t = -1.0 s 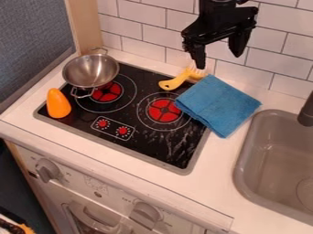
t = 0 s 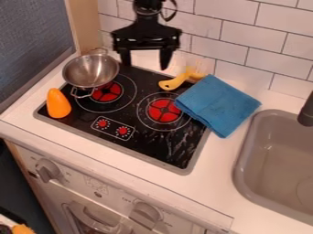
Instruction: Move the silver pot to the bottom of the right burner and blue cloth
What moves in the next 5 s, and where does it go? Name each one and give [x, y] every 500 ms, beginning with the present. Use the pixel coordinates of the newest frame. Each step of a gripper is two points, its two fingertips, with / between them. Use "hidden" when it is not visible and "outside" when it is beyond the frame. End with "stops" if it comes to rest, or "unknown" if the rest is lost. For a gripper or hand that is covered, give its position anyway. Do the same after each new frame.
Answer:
silver pot: [91, 72] [91, 72] [88, 72] [83, 73] [79, 75] [90, 73] [112, 68] [133, 71] [154, 107] [166, 130] [170, 133]
black robot gripper: [127, 66]/[163, 69] [108, 71]/[143, 73] [91, 76]/[123, 78] [89, 78]/[113, 80] [96, 77]/[108, 78] [113, 74]/[119, 75] [136, 69]/[142, 71] [158, 73]/[165, 75] [179, 113]/[186, 116] [189, 137]/[197, 140] [190, 141]/[209, 147]

